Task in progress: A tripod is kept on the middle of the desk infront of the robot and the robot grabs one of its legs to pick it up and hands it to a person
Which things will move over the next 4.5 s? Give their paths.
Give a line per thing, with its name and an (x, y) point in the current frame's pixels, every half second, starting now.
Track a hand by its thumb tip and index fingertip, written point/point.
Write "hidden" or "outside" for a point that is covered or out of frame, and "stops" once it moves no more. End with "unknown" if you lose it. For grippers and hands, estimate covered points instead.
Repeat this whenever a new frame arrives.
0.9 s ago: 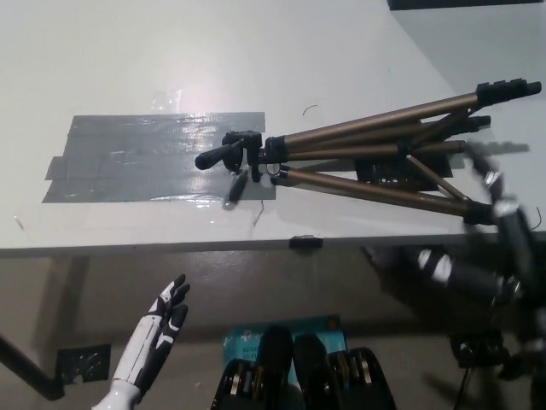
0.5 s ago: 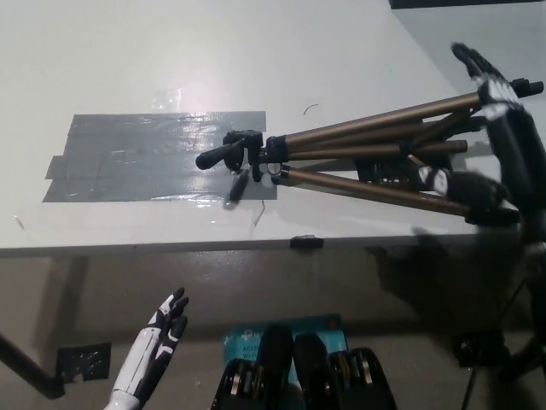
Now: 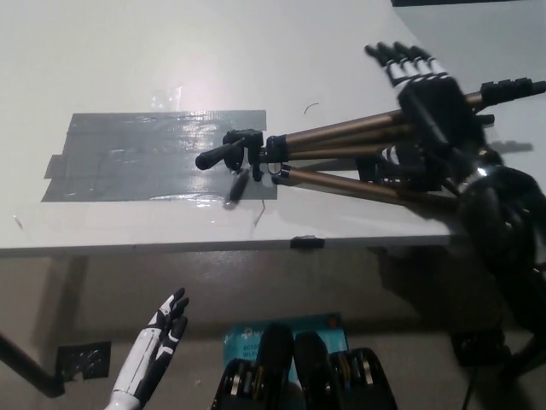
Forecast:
bronze and black tripod: (374, 154) (375, 152) (374, 145) (373, 142) (315, 131) (278, 119) (297, 113) (303, 103) (283, 63) hidden
left robot hand: (184, 317)/(183, 289) (186, 315)/(185, 286) (190, 311)/(190, 281) (192, 311)/(192, 281) (195, 305)/(196, 275) (199, 297)/(200, 265) (205, 289)/(206, 256) (210, 286)/(210, 252) stops
right robot hand: (362, 161)/(367, 48) (370, 139)/(353, 41) (391, 121)/(366, 36) (398, 102)/(381, 59) (354, 69)/(332, 34) (325, 43)/(298, 11) (340, 37)/(316, 12) (345, 29)/(324, 9) (328, 54)/(313, 2) (320, 101)/(297, 11)
human hand: outside outside outside outside outside outside (295, 84)/(305, 111) (271, 77)/(277, 108) (251, 30)/(259, 58) outside

